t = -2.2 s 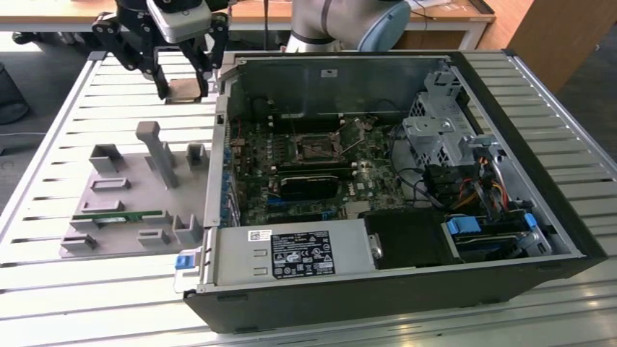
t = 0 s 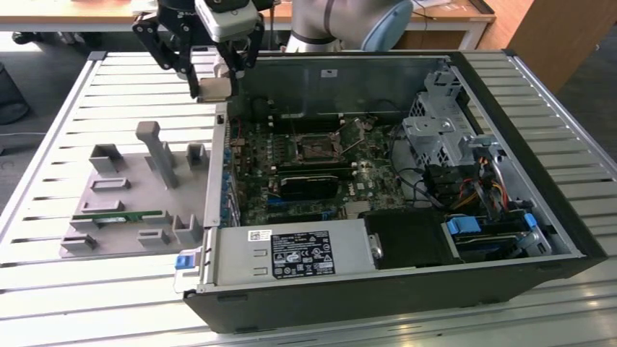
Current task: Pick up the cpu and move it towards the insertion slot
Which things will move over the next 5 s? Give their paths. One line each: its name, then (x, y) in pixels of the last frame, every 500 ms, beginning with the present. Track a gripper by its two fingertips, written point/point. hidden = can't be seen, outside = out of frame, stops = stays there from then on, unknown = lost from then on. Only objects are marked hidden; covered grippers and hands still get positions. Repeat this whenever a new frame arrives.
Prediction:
square silver CPU: (214, 90) (220, 89) (226, 89) (233, 89) (241, 89) (250, 89) (259, 89) (268, 89) (276, 87) (282, 86) (285, 84)
black robot gripper: (196, 94)/(235, 93) (202, 94)/(241, 93) (208, 94)/(247, 93) (214, 94)/(253, 93) (222, 94)/(261, 92) (231, 94)/(269, 92) (240, 93)/(279, 92) (250, 93)/(288, 92) (258, 92)/(295, 90) (264, 91)/(301, 89) (267, 89)/(305, 87)

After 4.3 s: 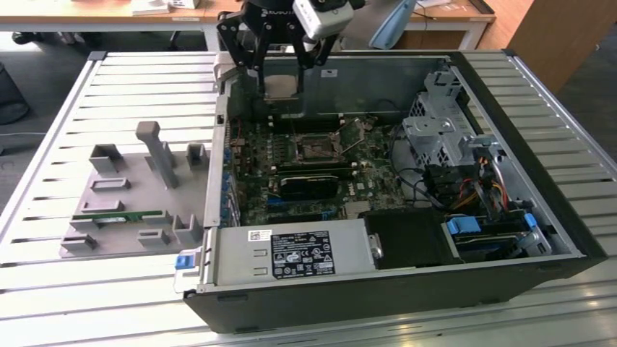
square silver CPU: (281, 87) (284, 85) (287, 83) (291, 81) (293, 78) (296, 76) (299, 74) (303, 73) (308, 72) (315, 72) (322, 71)
black robot gripper: (262, 92)/(300, 90) (266, 90)/(303, 88) (269, 87)/(307, 86) (272, 85)/(310, 84) (276, 83)/(313, 82) (279, 81)/(316, 80) (282, 79)/(318, 78) (285, 78)/(322, 77) (290, 76)/(326, 76) (298, 76)/(334, 76) (305, 75)/(340, 75)

